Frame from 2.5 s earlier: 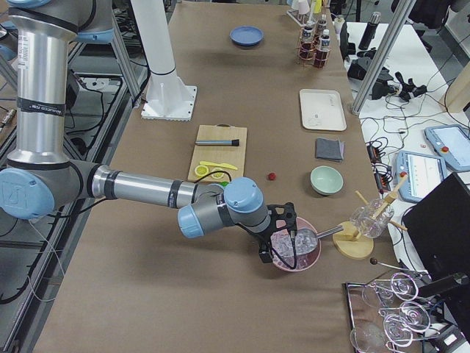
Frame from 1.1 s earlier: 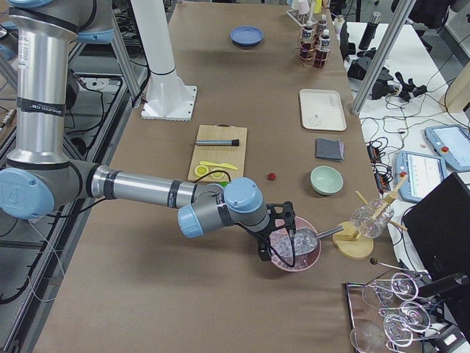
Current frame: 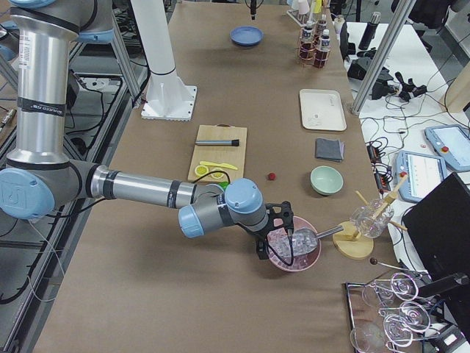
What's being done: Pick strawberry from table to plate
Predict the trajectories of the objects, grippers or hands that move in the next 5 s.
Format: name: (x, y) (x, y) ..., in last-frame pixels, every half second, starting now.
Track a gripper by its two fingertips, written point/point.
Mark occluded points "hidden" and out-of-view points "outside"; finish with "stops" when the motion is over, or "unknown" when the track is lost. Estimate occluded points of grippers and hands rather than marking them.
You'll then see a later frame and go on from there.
blue plate: (247, 35) (247, 35) (247, 35) (247, 35) (250, 38) (256, 43) (268, 54) (265, 74) (258, 94) (256, 96) (254, 99)
robot's left gripper: (256, 15)/(255, 21) (254, 22)/(252, 27) (253, 25)/(251, 30) (253, 27)/(251, 31) (254, 31)/(254, 31) (259, 33)/(259, 34) (269, 45)/(269, 45) (266, 68)/(266, 68) (256, 84)/(256, 84) (252, 89)/(252, 89) (252, 88)/(252, 89)
robot's right gripper: (264, 227)/(267, 253) (262, 224)/(265, 250) (262, 223)/(265, 249) (262, 223)/(264, 249) (262, 223)/(265, 249) (268, 217)/(271, 243) (290, 183)/(292, 205) (285, 161)/(287, 179) (276, 162)/(278, 179) (270, 164)/(272, 180) (269, 168)/(271, 183)

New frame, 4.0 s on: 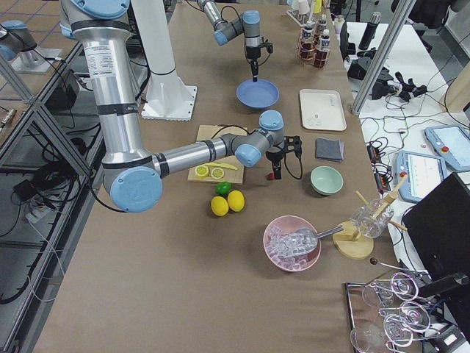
red strawberry: (272, 176) (272, 176) (272, 176) (272, 176) (269, 145) (264, 115) (252, 107) (247, 102) stops
blue plate: (258, 93) (256, 96) (254, 99) stops
robot's left gripper: (257, 83)/(257, 83) (252, 89)/(253, 89) (252, 88)/(252, 89) (253, 86)/(253, 89) (257, 79)/(258, 82) (270, 60)/(270, 65) (277, 43)/(276, 49) (276, 41)/(275, 46) (275, 40)/(275, 45) (277, 30)/(276, 35) (275, 16)/(274, 22)
robot's right gripper: (277, 162)/(279, 179) (271, 164)/(273, 180) (268, 167)/(271, 183) (271, 174)/(272, 180) (278, 150)/(280, 156) (262, 110)/(262, 115) (248, 101)/(248, 105) (248, 104)/(247, 108) (250, 98)/(250, 108) (263, 106)/(264, 120) (279, 149)/(284, 167)

